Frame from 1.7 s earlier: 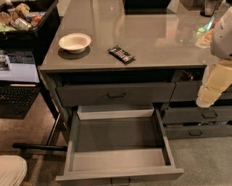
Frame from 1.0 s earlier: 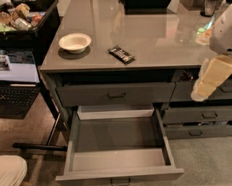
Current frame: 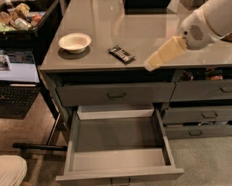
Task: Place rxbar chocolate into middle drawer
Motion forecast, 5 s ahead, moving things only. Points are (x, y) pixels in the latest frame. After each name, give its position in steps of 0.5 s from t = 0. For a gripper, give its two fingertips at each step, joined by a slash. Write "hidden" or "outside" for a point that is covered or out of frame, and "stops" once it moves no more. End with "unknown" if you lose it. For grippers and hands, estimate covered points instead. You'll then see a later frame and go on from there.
robot gripper: (148, 67)/(167, 39) (145, 62)/(166, 37) (138, 59)/(160, 37) (127, 56)/(150, 35) (118, 44)/(139, 28) (112, 42)/(132, 27) (110, 45)/(129, 31) (109, 51)/(127, 37) (108, 54)/(126, 41) (109, 58)/(126, 45) (111, 58)/(125, 48)

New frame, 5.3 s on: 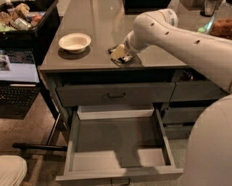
black rxbar chocolate bar: (121, 54) (124, 53) (123, 53) (124, 58) (124, 68) (130, 87) (130, 104) (123, 112) (118, 115) (115, 121) (115, 130)
robot gripper: (113, 57)/(124, 50) (117, 56)/(125, 49) (117, 56)/(124, 49) (119, 61)/(125, 54) (119, 72)/(124, 65) (124, 90)/(128, 83) (124, 107)/(128, 100) (120, 115)/(123, 108) (115, 118)/(119, 111) (112, 124)/(116, 117) (112, 134)/(115, 125)

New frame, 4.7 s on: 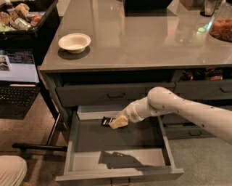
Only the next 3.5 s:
black rxbar chocolate bar: (114, 122) (116, 134) (117, 145) (117, 149) stops
robot gripper: (111, 126)/(115, 118) (113, 138)/(115, 129) (114, 149)/(116, 139) (114, 152)/(116, 142) (114, 153)/(116, 143) (114, 151)/(116, 141) (114, 153)/(118, 137) (113, 155)/(120, 134)

